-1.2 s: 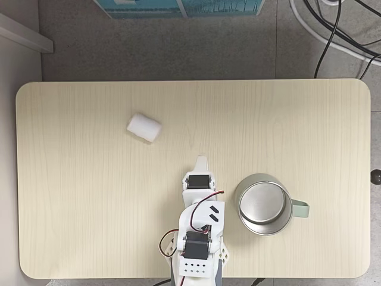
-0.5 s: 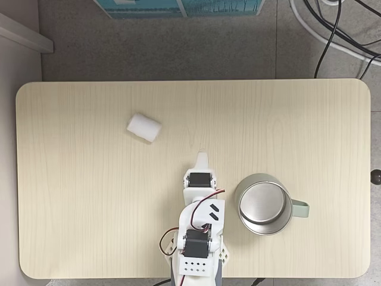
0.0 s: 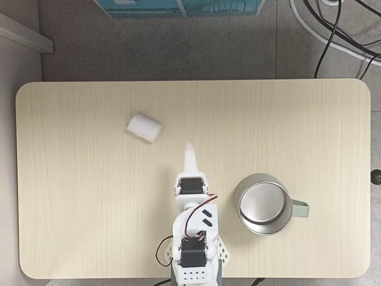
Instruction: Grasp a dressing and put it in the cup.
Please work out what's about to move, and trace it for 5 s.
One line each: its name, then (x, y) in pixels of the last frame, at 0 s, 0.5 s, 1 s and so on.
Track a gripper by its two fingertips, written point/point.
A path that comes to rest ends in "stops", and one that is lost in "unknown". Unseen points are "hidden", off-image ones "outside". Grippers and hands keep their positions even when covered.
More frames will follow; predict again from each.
white gauze roll: (144, 127) (144, 127) (144, 127) (144, 127) (144, 127) (174, 129) (215, 135) (278, 168) (282, 206) (271, 214) (262, 198)
white robot gripper: (189, 142)/(189, 147) (171, 126)/(169, 143) (154, 110)/(149, 138) (149, 113)/(143, 137) (148, 121)/(142, 137) (177, 123)/(172, 138) (219, 129)/(213, 143) (285, 163)/(273, 173) (285, 201)/(274, 211) (276, 209)/(266, 220) (298, 200)/(264, 224)

